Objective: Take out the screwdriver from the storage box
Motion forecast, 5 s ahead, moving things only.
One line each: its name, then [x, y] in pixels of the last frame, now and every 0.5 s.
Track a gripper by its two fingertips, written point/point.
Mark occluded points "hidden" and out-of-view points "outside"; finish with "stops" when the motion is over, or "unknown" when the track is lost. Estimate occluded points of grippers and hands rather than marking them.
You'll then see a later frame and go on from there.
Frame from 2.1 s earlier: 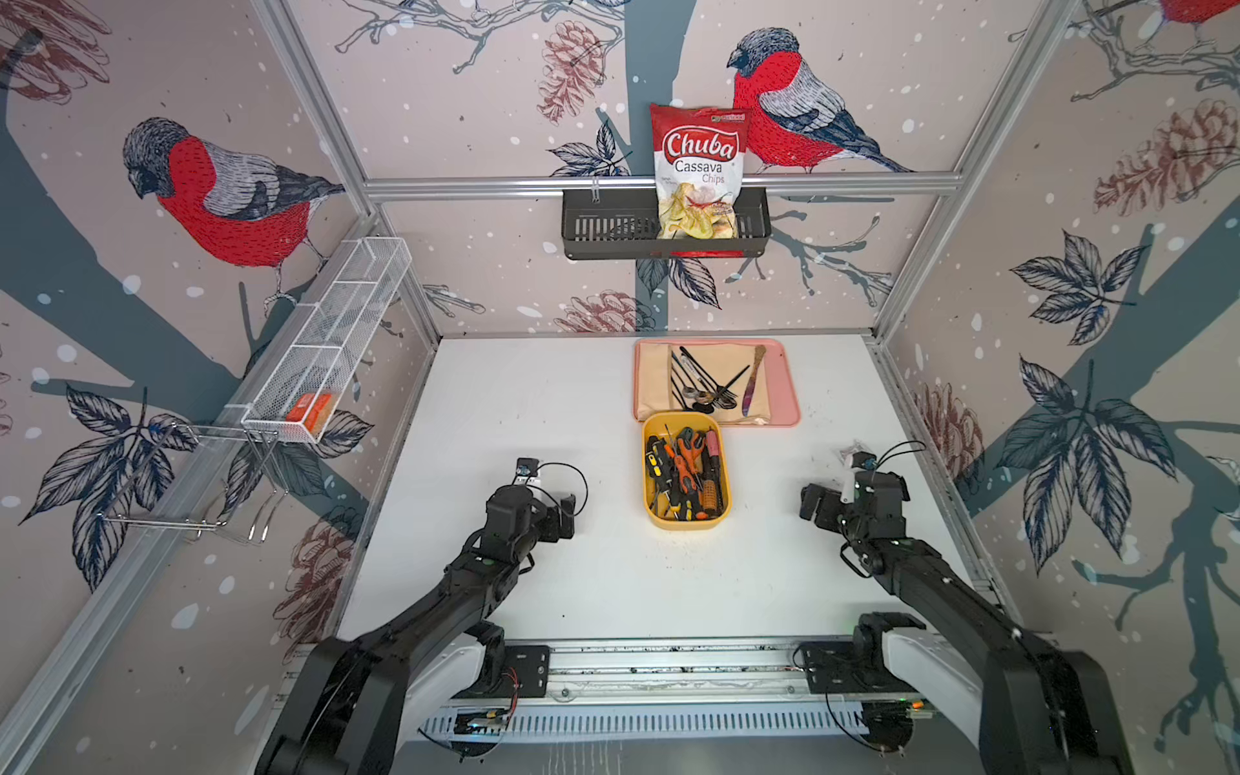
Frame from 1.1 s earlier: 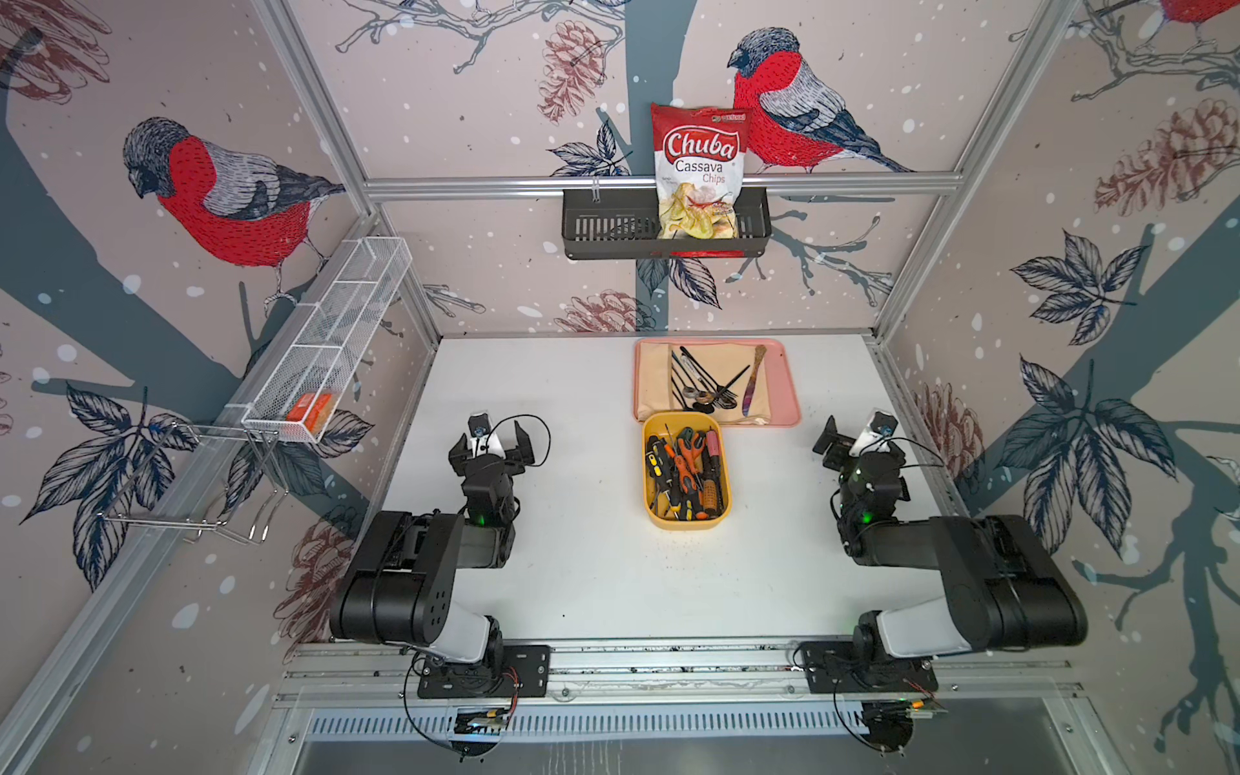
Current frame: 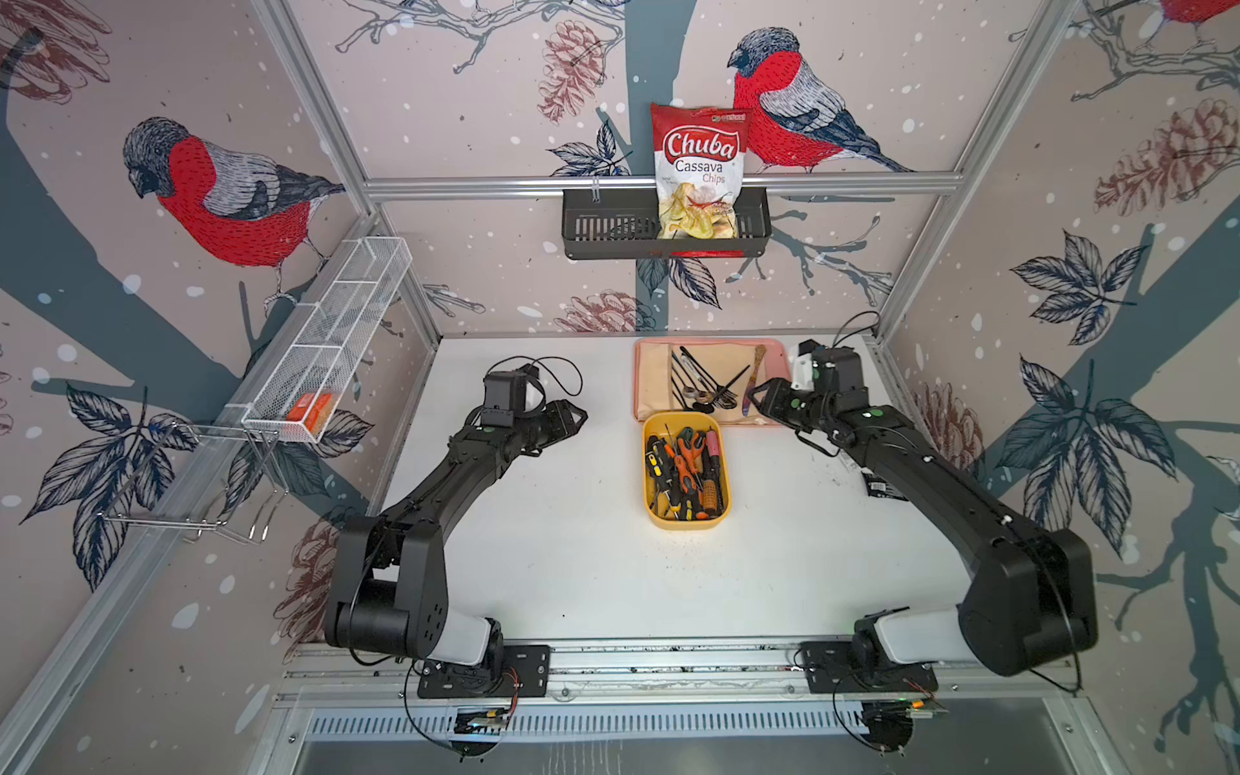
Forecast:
small orange and black screwdriver: [690, 457] hidden hidden hidden hidden [730, 455] [750, 484] stops
robot's left gripper: [568, 423]/[585, 415] [585, 458]/[603, 449] [588, 468]/[606, 458] [590, 471]/[608, 461] [592, 470]/[610, 461] [608, 462]/[626, 454] [616, 464]/[634, 456] [615, 463]/[634, 456] [615, 462]/[633, 456] [650, 457]/[665, 454] [668, 479]/[685, 477]
robot's right gripper: [748, 394]/[760, 400] [687, 454]/[703, 454] [673, 472]/[690, 471] [677, 478]/[686, 476] [678, 468]/[687, 467] [723, 460]/[733, 461] [745, 493]/[754, 494] [738, 495]/[752, 496] [738, 479]/[754, 482] [739, 468]/[754, 471] [740, 468]/[754, 470]

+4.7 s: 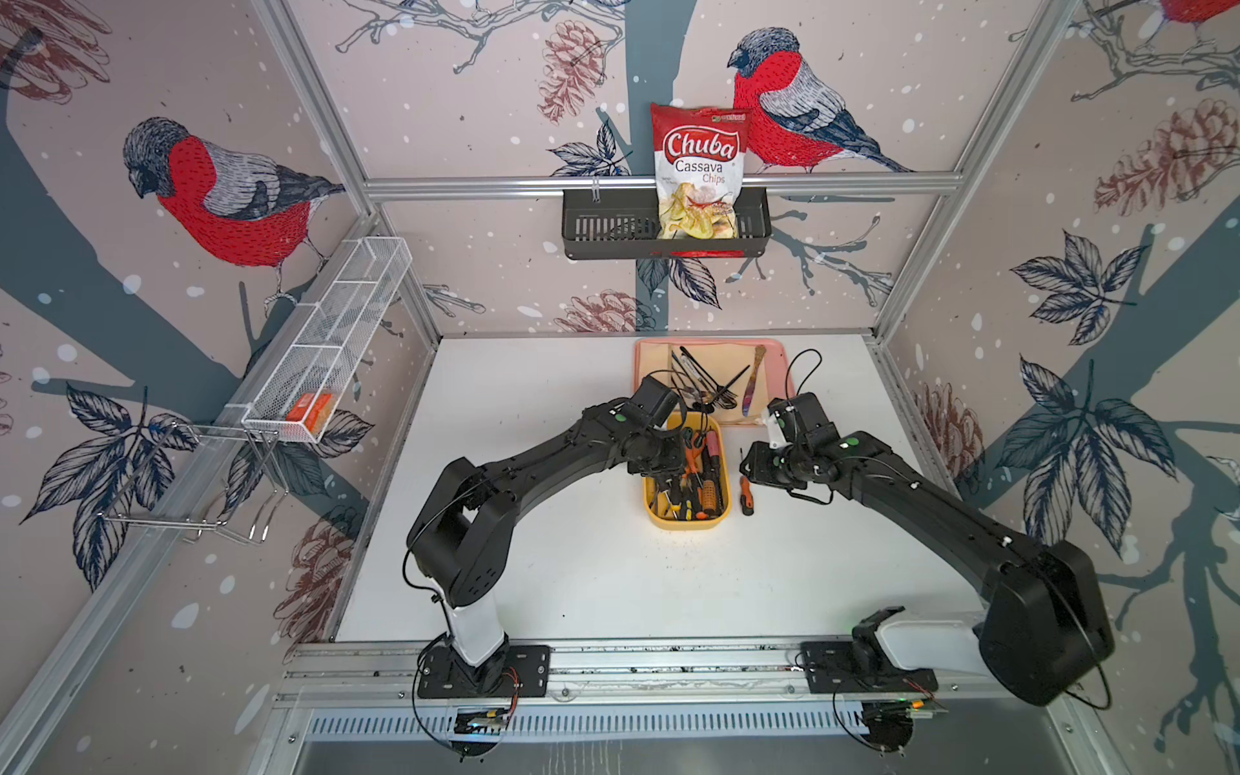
short yellow and black screwdriver: [684, 486] [684, 486] [684, 486] [684, 486] [681, 483] [650, 475] [606, 480] stops
robot's left gripper: [669, 465]/[685, 462] [668, 488]/[685, 486] [671, 490]/[686, 489] [672, 490]/[683, 490] [669, 488]/[678, 489] [639, 471]/[649, 471] [601, 487]/[609, 487] [607, 495]/[615, 495] [604, 490]/[621, 489] [617, 467]/[638, 465] [627, 494]/[645, 494]
robot's right gripper: [741, 468]/[755, 471] [741, 468]/[754, 470] [740, 470]/[753, 473] [741, 474]/[755, 476] [743, 475]/[756, 478] [744, 471]/[757, 474] [735, 472]/[748, 475] [731, 475]/[745, 478] [730, 468]/[744, 471] [727, 456]/[748, 459] [696, 482]/[718, 485]

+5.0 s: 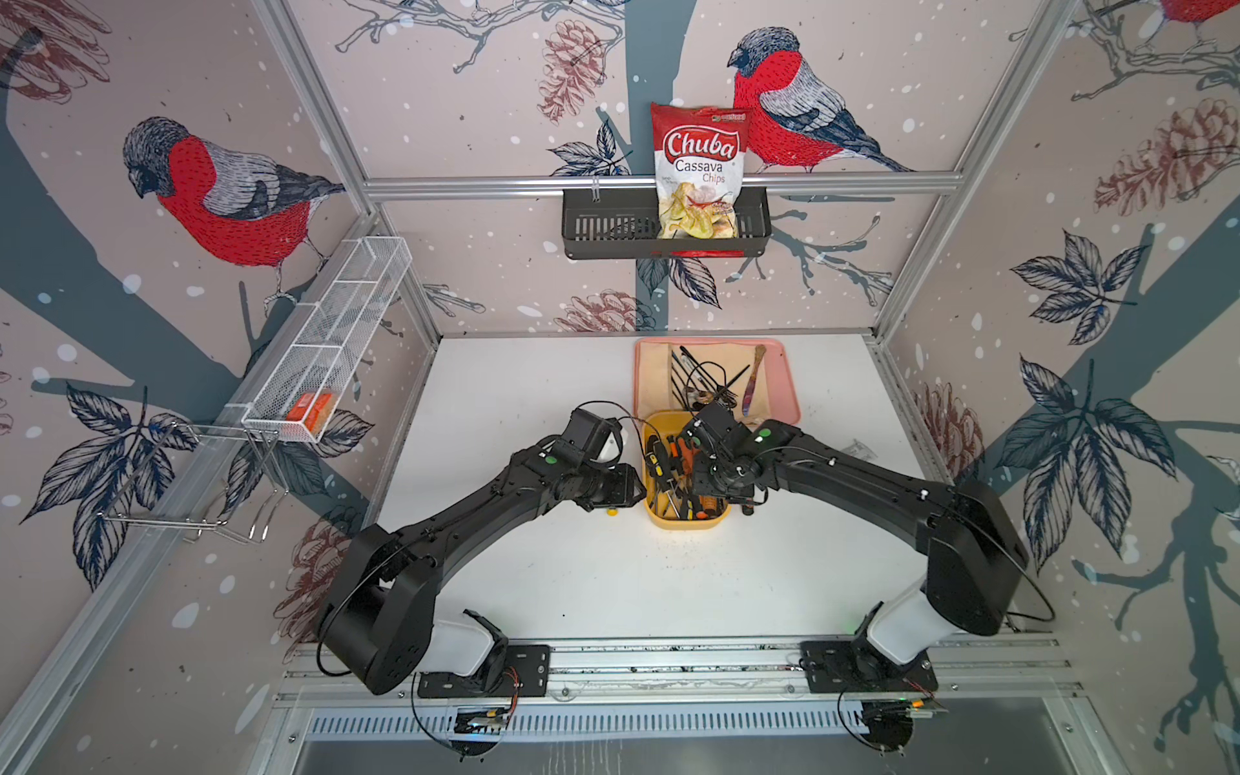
amber-handled screwdriver: [707, 486] hidden hidden hidden [773, 482] [767, 484] stops
robot's left gripper: [627, 494]/[645, 494] [625, 495]/[643, 495] [624, 498]/[641, 497] [628, 489]/[645, 488] [640, 482]/[657, 481] [643, 486]/[660, 485] [644, 483]/[661, 482] [643, 481]/[660, 480] [652, 477]/[669, 475] [665, 483]/[683, 478] [659, 487]/[676, 482]
robot's right gripper: [696, 482]/[718, 485] [699, 495]/[719, 497] [702, 497]/[713, 498] [707, 480]/[718, 481] [763, 491]/[775, 492] [762, 498]/[773, 499] [760, 503]/[771, 504] [757, 500]/[773, 501] [755, 472]/[771, 474] [747, 477]/[763, 478] [747, 478]/[762, 479]

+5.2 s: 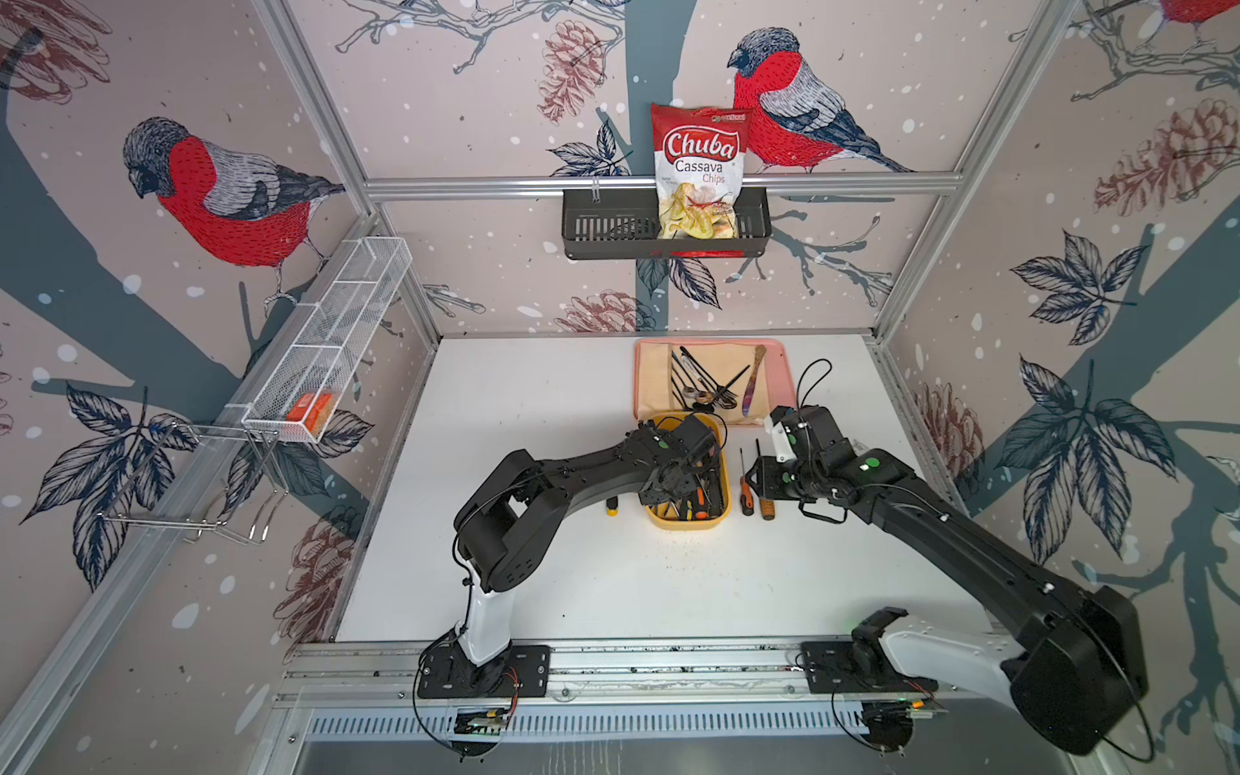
slim black and yellow screwdriver: [674, 488] [674, 488] [672, 482] [651, 475] [602, 486] stops
robot's left gripper: [659, 490]/[674, 485] [664, 488]/[671, 486] [667, 477]/[674, 475] [653, 470]/[661, 470] [601, 482]/[609, 483] [593, 489]/[600, 490] [594, 495]/[601, 495] [592, 487]/[605, 488] [606, 475]/[620, 474] [634, 479]/[649, 477] [633, 484]/[648, 481]
robot's right gripper: [747, 478]/[762, 479] [747, 478]/[762, 479] [748, 477]/[762, 478] [746, 475]/[760, 476] [726, 478]/[741, 479] [720, 479]/[735, 480] [719, 477]/[734, 478] [719, 474]/[734, 475] [711, 461]/[727, 461] [697, 459]/[712, 458] [687, 463]/[702, 460]

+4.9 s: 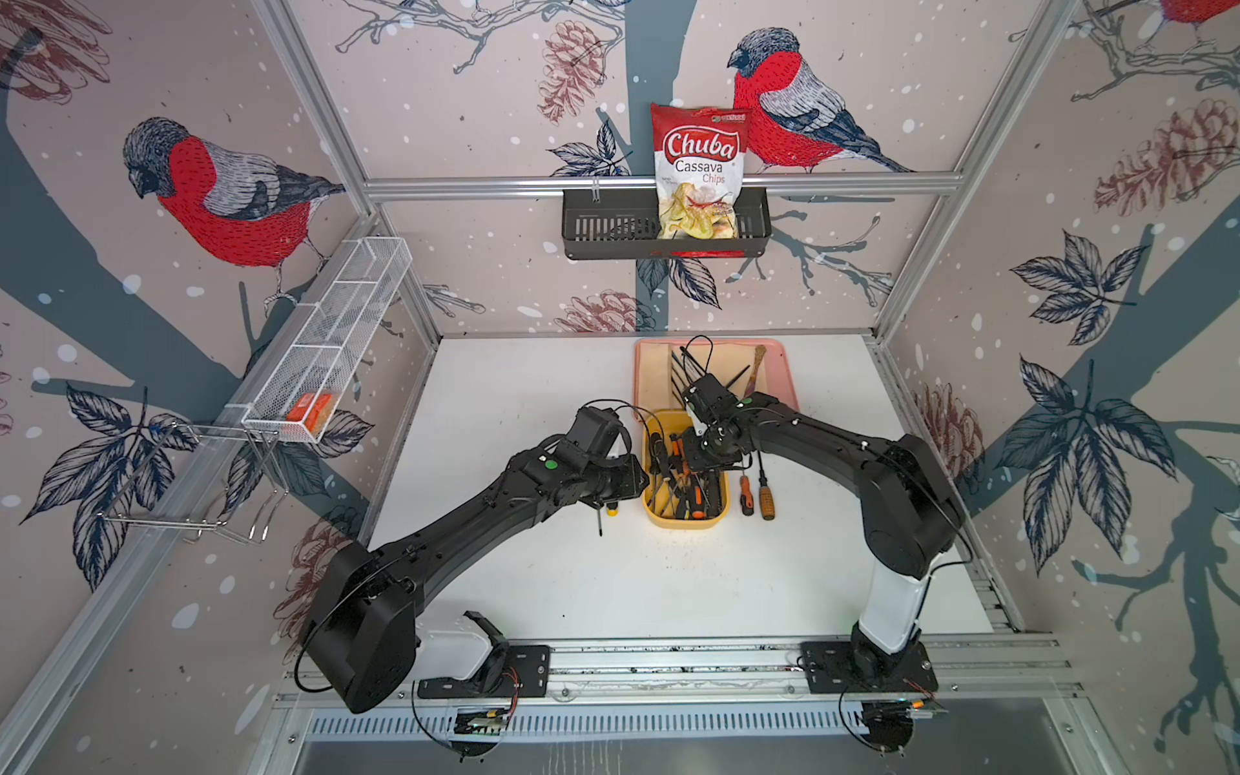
slim orange screwdriver: [699, 463] [699, 463] [703, 463] [742, 459] [783, 481] stops
robot's left gripper: [633, 483]/[648, 481] [631, 485]/[646, 483] [630, 487]/[645, 484] [646, 485]/[661, 482] [670, 482]/[684, 481] [667, 485]/[682, 484] [666, 487]/[681, 487] [668, 483]/[682, 482] [669, 471]/[684, 470] [662, 464]/[677, 462] [654, 465]/[670, 463]
robot's right gripper: [688, 462]/[703, 460] [685, 467]/[697, 464] [686, 464]/[693, 463] [716, 452]/[723, 452] [776, 477]/[783, 478] [777, 479]/[784, 480] [771, 486]/[780, 487] [769, 476]/[782, 477] [770, 460]/[783, 461] [750, 471]/[764, 473] [737, 481]/[750, 482]

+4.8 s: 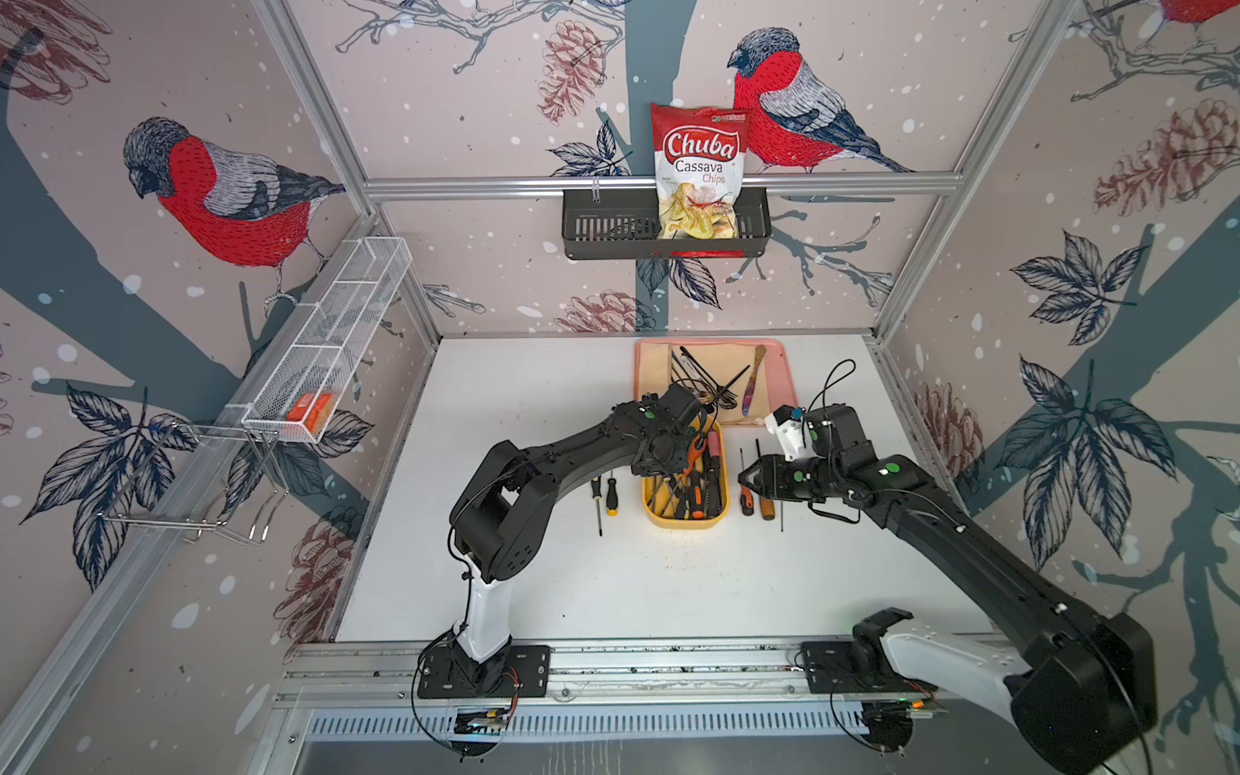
long black-handled screwdriver: [666, 473] [666, 473] [666, 473] [662, 471] [649, 465] [606, 476] [579, 495] stops
robot's left gripper: [657, 465]/[672, 462] [654, 466]/[669, 464] [658, 467]/[669, 466] [662, 465]/[669, 464] [658, 453]/[666, 452] [595, 467]/[603, 466] [578, 488]/[585, 487] [580, 492]/[588, 492] [580, 487]/[591, 485] [588, 475]/[601, 472] [604, 486]/[618, 483]
robot's right gripper: [739, 478]/[753, 480] [735, 485]/[748, 486] [734, 487]/[747, 489] [733, 486]/[746, 488] [727, 483]/[739, 484] [705, 484]/[718, 484] [699, 486]/[712, 487] [700, 484]/[714, 485] [702, 484]/[716, 485] [696, 466]/[710, 468] [676, 460]/[690, 460]

